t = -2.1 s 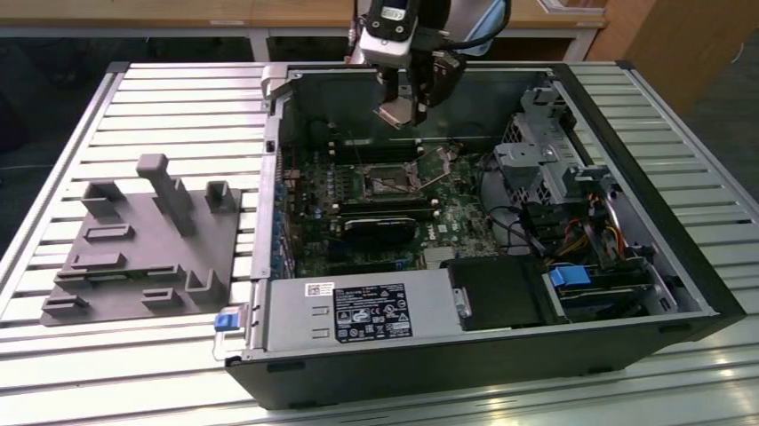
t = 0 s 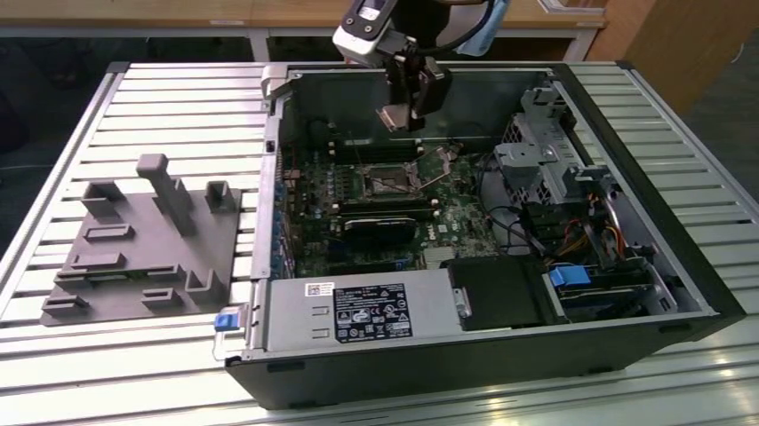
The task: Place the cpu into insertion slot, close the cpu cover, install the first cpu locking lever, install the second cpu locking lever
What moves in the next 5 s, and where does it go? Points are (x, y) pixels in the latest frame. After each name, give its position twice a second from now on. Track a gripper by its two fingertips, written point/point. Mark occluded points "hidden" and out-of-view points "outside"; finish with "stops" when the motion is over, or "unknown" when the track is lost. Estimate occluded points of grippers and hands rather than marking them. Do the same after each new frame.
silver CPU chip: (398, 117) (398, 119) (398, 120) (398, 122) (398, 125) (398, 127) (398, 128) (398, 129) stops
gripper: (412, 142)/(397, 120) (411, 143)/(398, 121) (410, 145)/(400, 122) (409, 147)/(401, 124) (408, 151)/(402, 127) (408, 153)/(402, 130) stops

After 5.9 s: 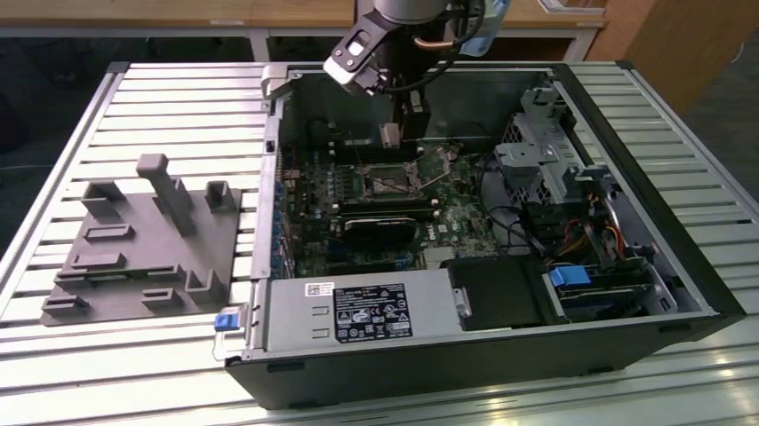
silver CPU chip: (396, 136) (397, 138) (397, 141) (397, 142) (397, 143) (397, 144) (397, 145) (397, 147) (397, 150) (397, 154) (396, 158)
gripper: (406, 160)/(400, 137) (406, 163)/(401, 140) (406, 165)/(401, 142) (406, 165)/(401, 143) (406, 166)/(401, 143) (406, 167)/(401, 144) (406, 168)/(401, 145) (406, 170)/(400, 147) (405, 174)/(400, 151) stops

